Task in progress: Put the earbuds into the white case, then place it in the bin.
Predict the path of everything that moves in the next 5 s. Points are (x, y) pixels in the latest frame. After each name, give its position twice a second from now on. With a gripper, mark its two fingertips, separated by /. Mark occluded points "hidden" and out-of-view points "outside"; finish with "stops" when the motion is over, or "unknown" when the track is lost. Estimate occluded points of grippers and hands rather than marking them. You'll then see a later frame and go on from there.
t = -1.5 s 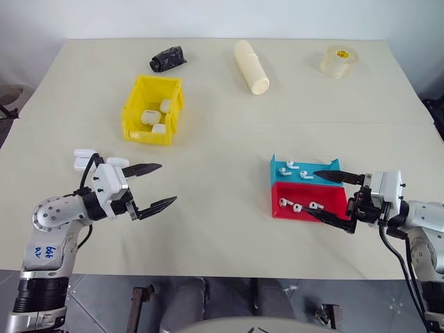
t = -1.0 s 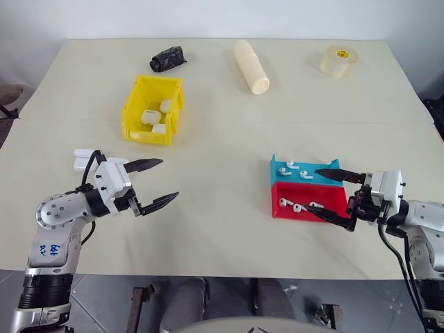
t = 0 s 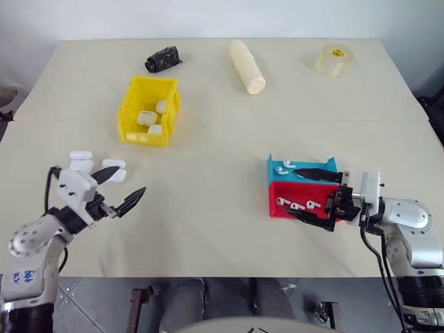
white earbud charging case: (114, 171) (114, 171) (114, 171) (114, 171) (114, 171) (118, 173) (158, 164) (221, 172) (236, 183) (238, 190) (243, 191)
left gripper: (119, 167)/(146, 187) (122, 170)/(137, 181) (125, 173)/(128, 176) (106, 173)/(130, 180) (105, 170)/(130, 176) (110, 171)/(132, 180) (152, 159)/(173, 178) (219, 160)/(234, 188) (239, 166)/(247, 205) (240, 173)/(247, 212) (244, 175)/(253, 213)
right gripper: (292, 171)/(284, 209) (285, 168)/(277, 207) (277, 165)/(271, 205) (275, 168)/(266, 207) (275, 166)/(265, 205) (275, 166)/(265, 205) (282, 166)/(272, 205) (323, 179)/(305, 214) (357, 210)/(339, 243) (325, 192)/(314, 225) (322, 189)/(315, 221)

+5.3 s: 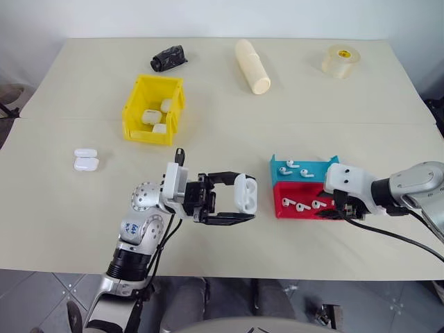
white earbud charging case: (246, 194) (246, 195) (246, 196) (246, 197) (243, 196) (243, 192) (246, 188) (247, 187) (247, 188) (246, 184) (239, 188)
white earbud: (318, 205) (318, 205) (318, 206) (318, 206) (297, 176) (272, 157) (256, 164) (250, 171) (250, 173) (258, 213) (249, 237)
left gripper: (248, 177)/(255, 216) (248, 178)/(256, 218) (248, 178)/(256, 218) (248, 179)/(255, 219) (245, 179)/(253, 218) (245, 176)/(253, 215) (247, 172)/(257, 210) (247, 171)/(257, 210) (248, 173)/(257, 210) (247, 168)/(255, 207) (241, 172)/(251, 209)
right gripper: (317, 195)/(315, 214) (314, 199)/(314, 214) (312, 201)/(314, 213) (313, 201)/(313, 210) (295, 170)/(291, 181) (272, 151)/(267, 161) (255, 157)/(250, 167) (250, 164)/(245, 173) (250, 166)/(244, 178) (257, 159)/(242, 195) (315, 168)/(296, 204)

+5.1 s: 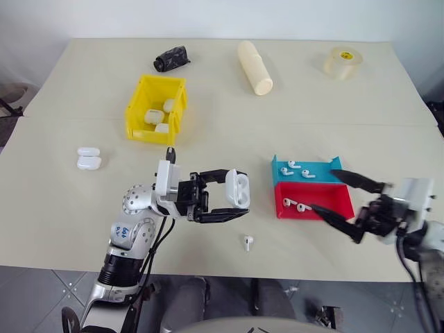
white earbud charging case: (238, 189) (240, 190) (241, 188) (242, 187) (243, 187) (243, 187) (243, 187) (242, 187) (243, 184) (245, 180) (246, 179)
white earbud: (302, 207) (302, 207) (303, 207) (304, 207) (304, 207) (304, 208) (304, 208) (297, 199) (271, 176) (250, 157) (250, 162)
left gripper: (239, 173)/(250, 210) (241, 174)/(252, 211) (242, 172)/(253, 208) (243, 172)/(254, 207) (243, 172)/(255, 207) (243, 172)/(256, 207) (243, 172)/(255, 207) (242, 171)/(254, 207) (243, 168)/(256, 204) (244, 164)/(257, 201) (246, 163)/(258, 200)
right gripper: (330, 171)/(310, 205) (365, 192)/(344, 221) (322, 190)/(309, 221) (306, 192)/(299, 219) (305, 197)/(302, 215) (302, 200)/(300, 214) (301, 202)/(300, 213) (293, 194)/(292, 204) (269, 169)/(265, 181) (249, 150)/(244, 162) (250, 154)/(245, 166)

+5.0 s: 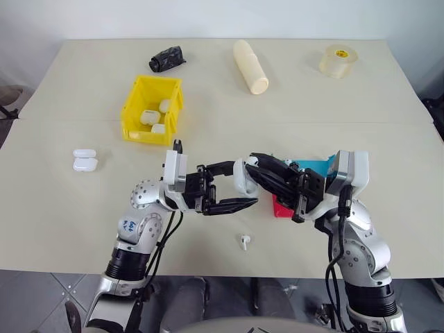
white earbud charging case: (246, 179) (245, 180) (243, 184) (243, 187) (246, 188) (230, 187) (233, 182) (242, 184) (247, 185) stops
white earbud: (250, 162) (250, 167) (247, 170) (246, 173) (252, 181) (234, 180) (236, 174) (244, 176) (249, 177) stops
left gripper: (246, 163)/(258, 200) (245, 165)/(257, 201) (243, 169)/(254, 206) (244, 173)/(253, 209) (247, 173)/(256, 212) (231, 172)/(241, 207) (232, 167)/(246, 199) (241, 169)/(255, 202) (246, 170)/(260, 204) stops
right gripper: (250, 154)/(245, 166) (250, 160)/(245, 171) (247, 163)/(242, 175) (245, 167)/(241, 179) (246, 155)/(239, 199) (305, 163)/(289, 201) (354, 172)/(336, 202) (331, 157)/(319, 185) (315, 151)/(308, 176) (310, 159)/(305, 177) (305, 166)/(302, 177)

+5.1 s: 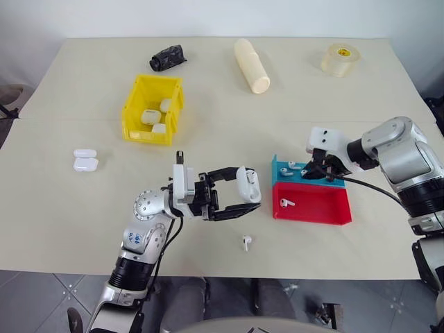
white earbud charging case: (248, 185) (249, 183) (251, 176) (251, 170) (252, 167) (253, 164) (250, 161) (221, 183) (232, 191) (232, 190) (144, 152)
white earbud: (251, 176) (252, 174) (253, 167) (254, 161) (254, 159) (255, 156) (253, 153) hidden hidden hidden hidden
white earbud: (306, 173) (306, 165) (294, 151) (274, 152) (266, 158) (259, 164) (256, 166) hidden hidden hidden hidden
left gripper: (248, 169)/(262, 204) (249, 167)/(262, 202) (250, 161)/(264, 196) (250, 156)/(264, 188) (251, 154)/(265, 186) (251, 153)/(266, 183) (248, 148)/(263, 178) (223, 171)/(228, 198) (235, 179)/(239, 206) (234, 177)/(237, 205) (134, 147)/(158, 160)
right gripper: (304, 168)/(302, 178) (302, 160)/(301, 170) (290, 147)/(288, 157) (271, 147)/(268, 158) (264, 153)/(260, 163) (257, 159)/(253, 169) (259, 163)/(253, 182) (281, 173)/(275, 189) (223, 187)/(223, 192) (257, 189)/(257, 191) (289, 155)/(275, 189)

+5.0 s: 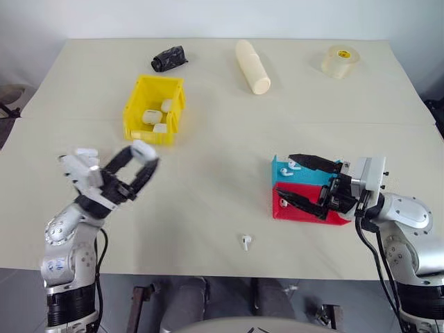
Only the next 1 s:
white earbud charging case: (144, 152) (127, 100) (152, 108)
left gripper: (134, 147)/(158, 160) (117, 98)/(142, 101) (135, 99)/(163, 106)

